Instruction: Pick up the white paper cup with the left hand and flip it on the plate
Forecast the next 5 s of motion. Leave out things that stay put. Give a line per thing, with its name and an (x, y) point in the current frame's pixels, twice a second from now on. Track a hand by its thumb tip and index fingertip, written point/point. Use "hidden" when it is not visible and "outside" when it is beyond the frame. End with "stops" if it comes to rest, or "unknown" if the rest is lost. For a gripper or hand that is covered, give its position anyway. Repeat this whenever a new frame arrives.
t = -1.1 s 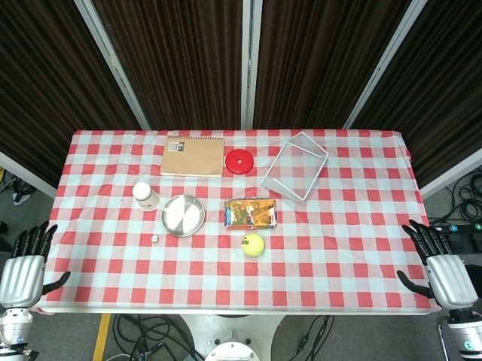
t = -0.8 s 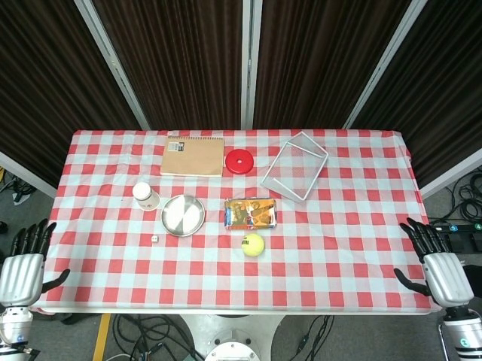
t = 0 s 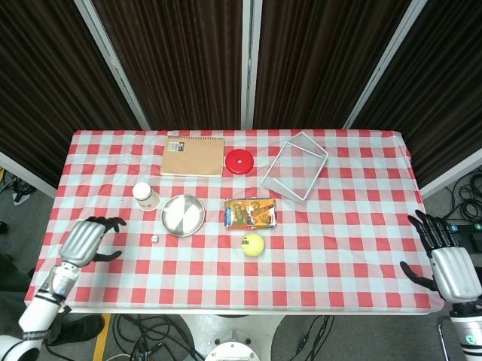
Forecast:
white paper cup: (146, 196) (146, 196) (146, 196) (146, 196) (146, 196) (146, 196) (146, 196) (146, 196) (146, 196) (148, 196) (169, 202)
small white die: (154, 239) (154, 239) (154, 239) (156, 236) (168, 222) (178, 217) stops
left robot hand: (121, 253)/(126, 223) (151, 245)/(153, 226) (157, 245)/(158, 232) (157, 240)/(158, 231) (169, 227)/(170, 217) (169, 222)/(169, 207) (150, 219)/(148, 194) (142, 209)/(131, 177) (150, 204)/(143, 178) (148, 199)/(141, 181) (170, 207)/(165, 187)
right robot hand: (401, 262)/(408, 216) (401, 262)/(408, 216) (402, 263)/(409, 217) (403, 265)/(411, 219) (406, 265)/(414, 220) (408, 267)/(415, 221) (408, 269)/(416, 222) (407, 267)/(414, 221) stops

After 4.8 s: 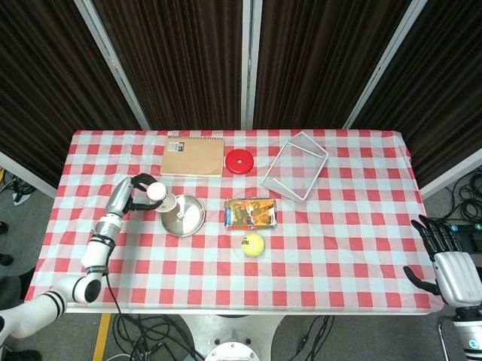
white paper cup: (162, 197) (181, 210) (178, 206) (183, 210) (182, 211) (172, 202) (179, 209) (179, 210) (180, 212) (177, 210) (167, 201)
left robot hand: (162, 202)/(157, 182) (182, 215)/(178, 195) (180, 211)/(177, 192) (184, 216)/(182, 196) (183, 217)/(181, 196) (174, 208)/(170, 187) (180, 215)/(178, 195) (183, 219)/(181, 198) (185, 221)/(184, 201) (181, 217)/(179, 197) (169, 206)/(165, 186)
right robot hand: (404, 267)/(411, 220) (404, 267)/(411, 220) (403, 266)/(410, 220) (402, 268)/(408, 221) (401, 269)/(406, 222) (402, 269)/(407, 222) (401, 267)/(407, 220) (399, 268)/(403, 222) stops

